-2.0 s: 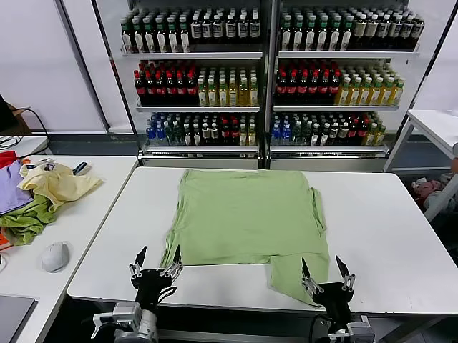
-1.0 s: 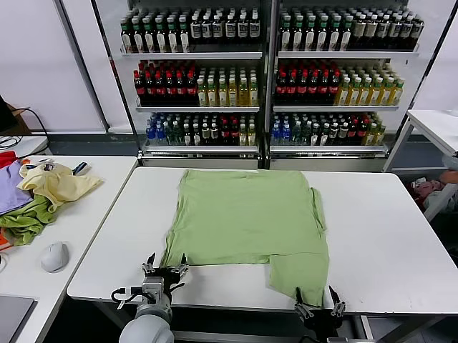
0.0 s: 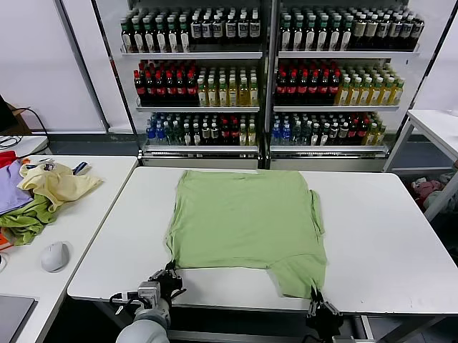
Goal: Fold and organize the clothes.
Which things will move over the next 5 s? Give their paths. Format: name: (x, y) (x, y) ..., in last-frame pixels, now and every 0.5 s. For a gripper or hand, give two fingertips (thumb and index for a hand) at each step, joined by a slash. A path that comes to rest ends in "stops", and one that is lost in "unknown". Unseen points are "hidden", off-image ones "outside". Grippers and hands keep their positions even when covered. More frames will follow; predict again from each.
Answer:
light green shirt: (249, 225) (248, 217) (247, 209) (246, 205) (245, 204) (245, 203) (245, 203) (246, 205) (248, 215) (250, 229) (250, 238)
grey handheld controller: (457, 164) (457, 138) (453, 129) (447, 132) (444, 136) (442, 140) (439, 144) (443, 145) (451, 145) hidden (454, 125)
human hand: outside (457, 129)/(447, 146) (457, 125)/(438, 144) (454, 123)/(430, 145) (451, 125)/(426, 148) (449, 128)/(425, 153) (447, 132)/(424, 158) (449, 136)/(431, 159) (457, 138)/(440, 159) outside (457, 120)/(440, 136)
robot's left gripper: (173, 261)/(174, 261) (173, 238)/(175, 238) (178, 224)/(180, 224) (182, 216)/(183, 216) (178, 216)/(181, 216) (165, 219)/(184, 221) (168, 223)/(188, 226) (175, 229)/(180, 229) (175, 238)/(177, 238) (171, 258)/(173, 259) (151, 252)/(170, 254)
robot's right gripper: (314, 284)/(312, 284) (323, 256)/(321, 256) (318, 226)/(316, 226) (305, 207)/(303, 208) (298, 200)/(294, 200) (313, 209)/(294, 213) (321, 228)/(300, 229) (313, 234)/(306, 234) (315, 243)/(312, 243) (324, 264)/(320, 265) (342, 250)/(320, 253)

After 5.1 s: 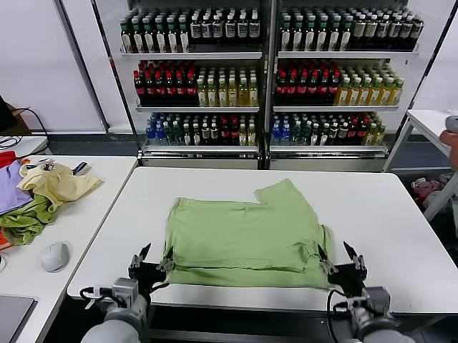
light green shirt: (250, 240) (250, 240) (250, 240) (248, 240) (246, 239) (244, 239) (245, 238) (246, 242) (245, 252) stops
grey handheld controller: (454, 125) (441, 124) (428, 124) (428, 123) (431, 121) (434, 120) (449, 119) (450, 136) (449, 143) (447, 156) (440, 169)
human hand: (457, 120)/(440, 136) (447, 116)/(427, 136) (436, 112)/(415, 135) (436, 111)/(414, 135) (438, 110)/(417, 135) (441, 109)/(420, 135) (456, 111)/(436, 135) (457, 129)/(438, 152) (457, 136)/(436, 155) (457, 149)/(435, 166) (447, 160)/(417, 187)
robot's left gripper: (149, 247)/(172, 250) (158, 216)/(185, 219) (167, 199)/(192, 201) (170, 201)/(192, 203) (177, 206)/(185, 206) (179, 208)/(180, 208) (177, 201)/(179, 201) (173, 214)/(174, 214) (167, 234)/(172, 234) (154, 239)/(175, 239) (154, 251)/(177, 249)
robot's right gripper: (343, 244)/(318, 247) (326, 207)/(299, 210) (313, 183)/(289, 186) (301, 183)/(279, 186) (290, 193)/(280, 193) (285, 192)/(283, 193) (291, 183)/(289, 183) (301, 195)/(299, 195) (306, 222)/(303, 222) (320, 230)/(301, 231) (328, 239)/(300, 241)

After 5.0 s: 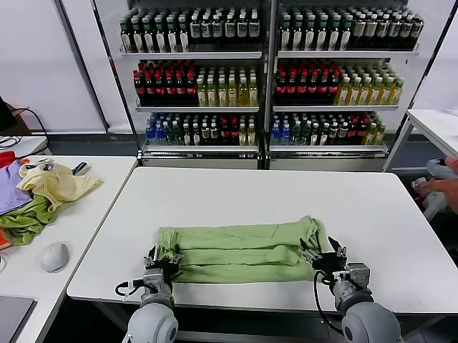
light green shirt: (242, 252) (214, 247) (186, 243) (190, 240) (209, 240) (209, 243) (210, 243) (211, 243) (209, 243) (197, 240) (159, 228)
grey handheld controller: (440, 169) (447, 141) (453, 113) hidden hidden hidden hidden (439, 152) (434, 155) (420, 130) (417, 99)
human hand: (447, 160)/(417, 187) (451, 137)/(431, 161) (456, 113)/(444, 135) outside outside outside outside (447, 142)/(426, 165) (437, 143)/(423, 171) (423, 121)/(413, 147) (423, 88)/(405, 119)
robot's left gripper: (154, 251)/(177, 249) (153, 250)/(159, 250) (108, 230)/(111, 229) (138, 208)/(141, 207) (206, 214)/(208, 213) (235, 224)/(249, 222) (205, 222)/(230, 219) (165, 231)/(192, 229) (172, 243)/(185, 242) (170, 239)/(171, 239) (122, 205)/(124, 204)
robot's right gripper: (328, 239)/(300, 241) (328, 240)/(299, 242) (324, 238)/(296, 240) (322, 238)/(294, 241) (322, 238)/(294, 239) (320, 236)/(292, 238) (319, 233)/(292, 236) (317, 233)/(290, 236) (320, 233)/(292, 236) (319, 233)/(292, 235) (317, 230)/(290, 232)

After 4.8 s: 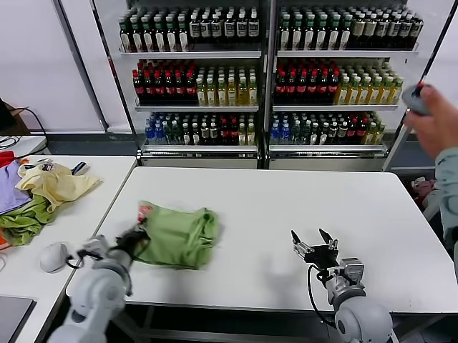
light green shirt: (175, 237) (134, 216) (181, 223) (212, 229) (221, 231) (222, 230) (234, 225) (253, 219) (265, 216) stops
human hand: (423, 88)/(405, 119) outside outside outside outside outside outside outside outside (457, 150)/(451, 157) (457, 150)/(451, 156)
robot's left gripper: (146, 222)/(148, 222) (126, 191)/(128, 191) (201, 214)/(203, 214) (247, 212)/(259, 214) (211, 208)/(238, 207) (157, 219)/(188, 216) (147, 226)/(179, 223) (148, 226)/(180, 223) (158, 226)/(189, 225) (161, 225)/(192, 224) (167, 228)/(198, 229)
robot's right gripper: (319, 232)/(291, 234) (317, 228)/(289, 230) (323, 225)/(295, 226) (324, 220)/(296, 222) (304, 224)/(276, 225) (273, 226)/(248, 228) (262, 224)/(250, 226) (285, 209)/(282, 210) (318, 203)/(300, 206) (349, 217)/(318, 219) (355, 228)/(322, 230)

